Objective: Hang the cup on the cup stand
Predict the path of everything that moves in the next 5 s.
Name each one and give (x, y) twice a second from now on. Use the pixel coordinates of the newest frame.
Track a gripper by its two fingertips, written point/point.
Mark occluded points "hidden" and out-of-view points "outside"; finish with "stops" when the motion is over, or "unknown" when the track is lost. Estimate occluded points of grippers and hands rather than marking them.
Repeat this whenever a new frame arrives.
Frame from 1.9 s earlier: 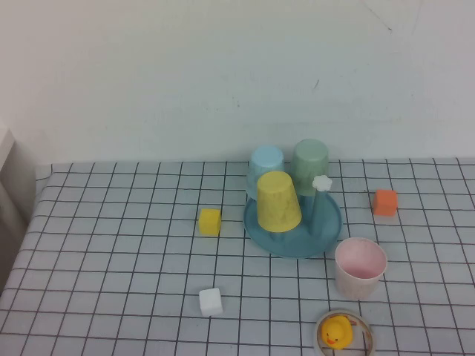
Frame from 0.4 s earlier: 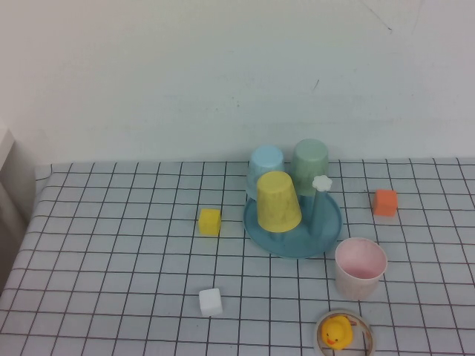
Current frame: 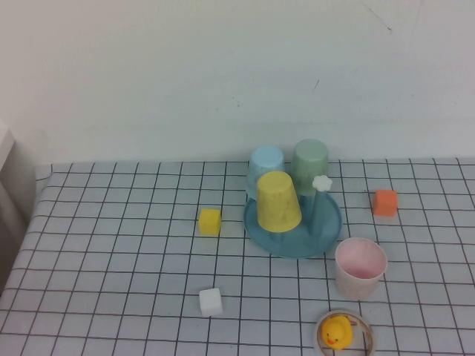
pink cup: (360, 268) (360, 268) (360, 268) (360, 268) (360, 268) (358, 251) (323, 199) (197, 185) (73, 253) (48, 276) (30, 278)
robot's right gripper: outside outside outside (403, 239)/(416, 226) (370, 251)/(385, 233) (369, 264)/(372, 262) (358, 171)/(359, 171) (189, 146)/(190, 143) (70, 179)/(71, 176) (32, 221)/(32, 217) (31, 235)/(30, 223)

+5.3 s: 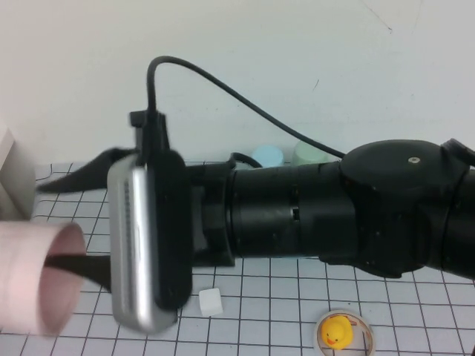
pink cup: (21, 277) (4, 186) (161, 141) (287, 125) (328, 140) (325, 162) (323, 186) (321, 200) stops
robot's left gripper: outside outside (84, 69)/(128, 80) (270, 50)/(300, 80) (289, 92)/(314, 112) (286, 104)/(310, 123) (276, 92)/(308, 116) outside (109, 44)/(109, 44) outside (11, 298)/(11, 298)
robot's right gripper: (48, 250)/(46, 187) (160, 173)/(182, 99) (368, 243)/(369, 242) (425, 266)/(425, 266) outside outside outside outside outside outside outside

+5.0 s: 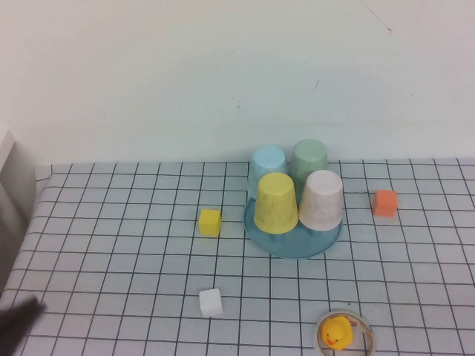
robot's left gripper: (11, 298)/(11, 298) (46, 341)/(47, 341) (42, 343)/(42, 343) outside outside outside stops

